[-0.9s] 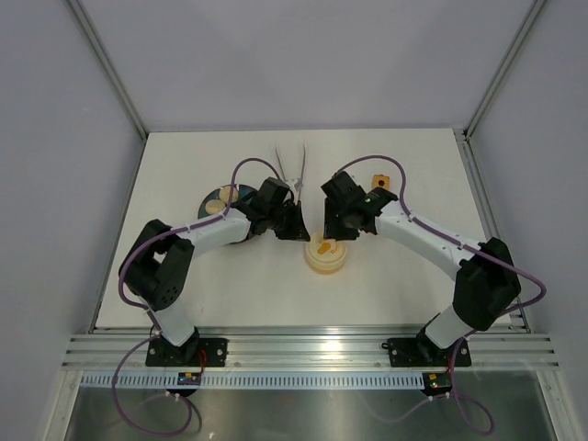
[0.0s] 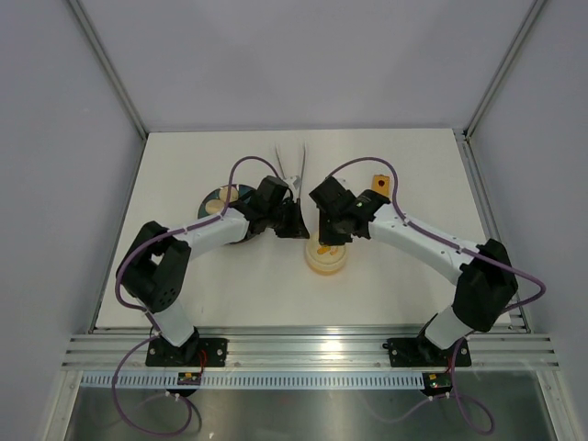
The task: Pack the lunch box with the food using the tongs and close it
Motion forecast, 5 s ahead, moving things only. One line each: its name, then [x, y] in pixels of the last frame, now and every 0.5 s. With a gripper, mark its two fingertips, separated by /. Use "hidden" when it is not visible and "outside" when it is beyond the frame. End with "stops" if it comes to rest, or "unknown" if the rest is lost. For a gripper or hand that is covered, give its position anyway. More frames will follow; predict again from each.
round cream lunch box with orange-tabbed lid: [326, 253] [323, 251] [322, 249] [320, 248] [319, 246] [315, 238] [315, 236] [315, 236] stops
robot's left gripper: [308, 235]/[308, 235] [308, 235]/[308, 235] [306, 229]/[306, 229] [295, 218]/[295, 218] [290, 214]/[290, 214] [290, 214]/[290, 214] [289, 216]/[294, 216] [297, 215]/[303, 214] [297, 227]/[299, 227] [297, 240]/[299, 240] [290, 243]/[305, 243]
robot's right gripper: [324, 243]/[325, 243] [322, 257]/[322, 257] [323, 236]/[323, 236] [318, 255]/[318, 255] [324, 249]/[324, 249] [325, 258]/[325, 258] [319, 231]/[331, 231] [324, 240]/[340, 243] [330, 239]/[335, 241] [333, 228]/[337, 229] [337, 216]/[353, 219]

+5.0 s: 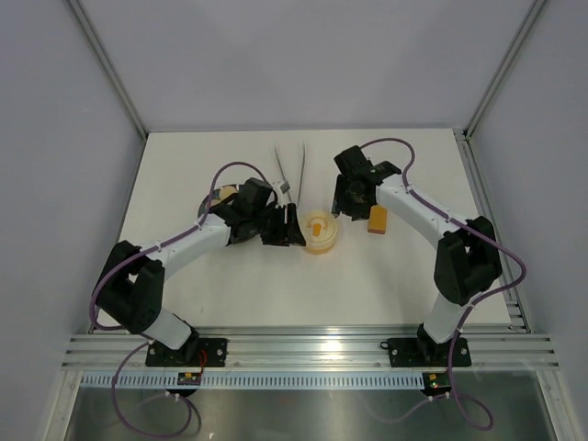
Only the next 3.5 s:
round cream lunch box with orange-tabbed lid: [318, 232] [317, 232] [317, 229] [313, 216] [313, 213] [314, 214] [321, 220] [321, 220]
robot's left gripper: [290, 243]/[305, 243] [296, 219]/[302, 219] [299, 229]/[299, 229] [302, 257]/[313, 257] [289, 222]/[302, 222] [279, 219]/[293, 218] [278, 220]/[292, 219] [268, 204]/[292, 207]
robot's right gripper: [337, 216]/[353, 219] [333, 236]/[347, 240] [335, 231]/[337, 232] [332, 211]/[334, 212] [331, 200]/[347, 202] [327, 217]/[341, 219] [344, 208]/[360, 209] [366, 217]/[399, 223]

